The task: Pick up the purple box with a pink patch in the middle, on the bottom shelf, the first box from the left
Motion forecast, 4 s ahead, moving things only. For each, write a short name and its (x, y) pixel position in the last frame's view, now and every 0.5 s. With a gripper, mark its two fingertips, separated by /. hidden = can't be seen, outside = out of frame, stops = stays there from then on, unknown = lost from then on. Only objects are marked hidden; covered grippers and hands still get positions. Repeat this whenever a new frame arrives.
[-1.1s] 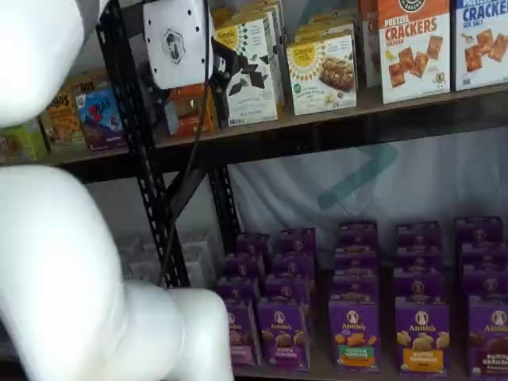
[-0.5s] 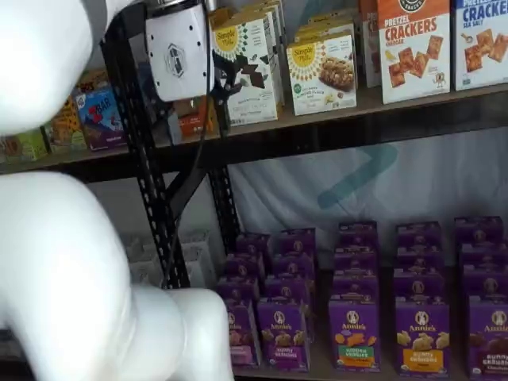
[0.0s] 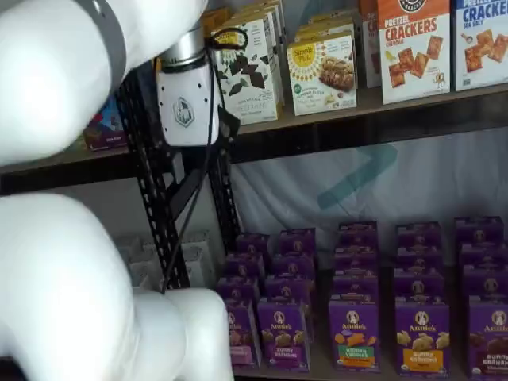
gripper: (181, 178)/(223, 178) (191, 223)/(230, 222) (195, 263)/(231, 266) (205, 291)/(239, 291) (210, 307)/(242, 306) (205, 314)/(235, 313) (210, 316)/(238, 315) (218, 316)/(245, 317) (220, 311)/(247, 312)

